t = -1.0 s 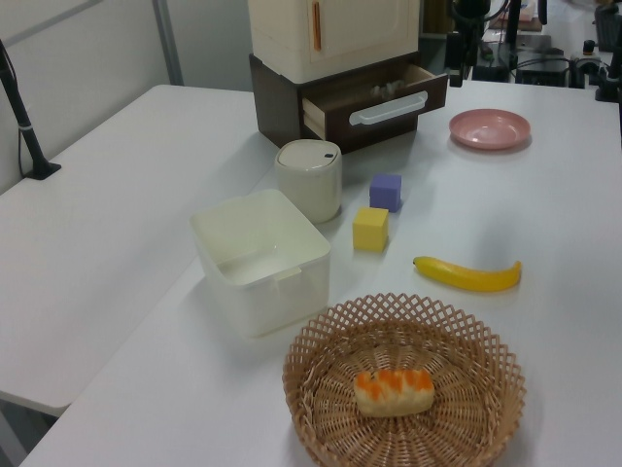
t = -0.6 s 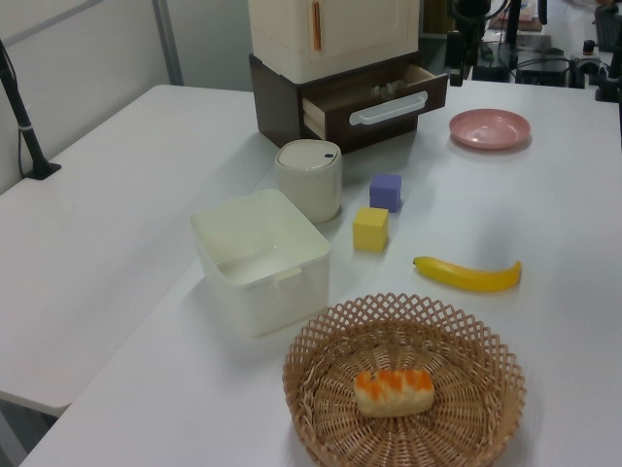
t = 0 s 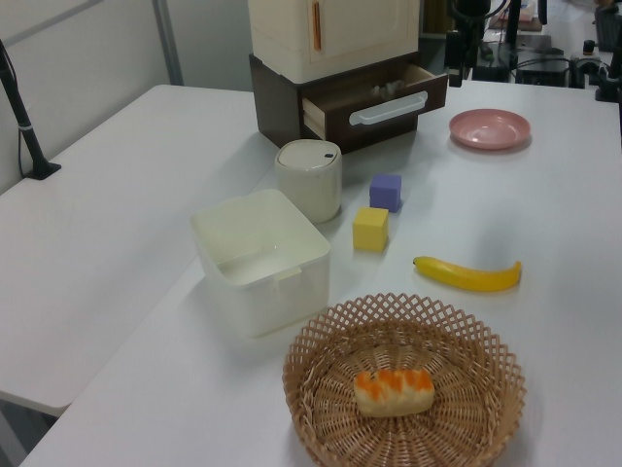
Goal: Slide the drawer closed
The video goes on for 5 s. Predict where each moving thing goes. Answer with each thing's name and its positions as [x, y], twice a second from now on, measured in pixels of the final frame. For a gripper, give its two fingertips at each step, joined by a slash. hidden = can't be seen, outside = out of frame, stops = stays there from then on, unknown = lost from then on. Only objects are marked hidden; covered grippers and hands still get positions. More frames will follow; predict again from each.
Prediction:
dark brown drawer with white handle: [375, 103] [375, 103] [375, 103] [375, 103] [375, 103] [375, 103] [375, 102] [368, 97] [359, 90] stops
gripper: [470, 67]/[456, 85] [466, 77]/[459, 87] [464, 83]/[462, 85] [464, 86]/[463, 87] [457, 93]/[457, 93] [436, 114]/[436, 114] [419, 122]/[418, 122] [408, 116]/[408, 116] [394, 101]/[394, 101] [394, 99]/[393, 99] [390, 92]/[390, 92]

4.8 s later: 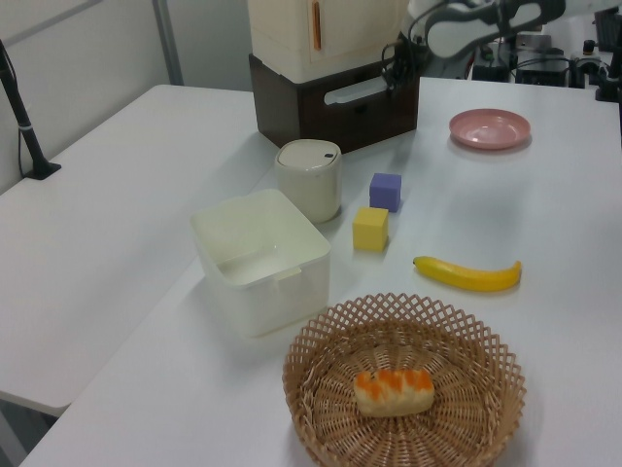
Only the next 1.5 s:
gripper: [390, 94]/[390, 94] [405, 89]/[405, 89] [436, 99]/[435, 100] [456, 98]/[453, 103]

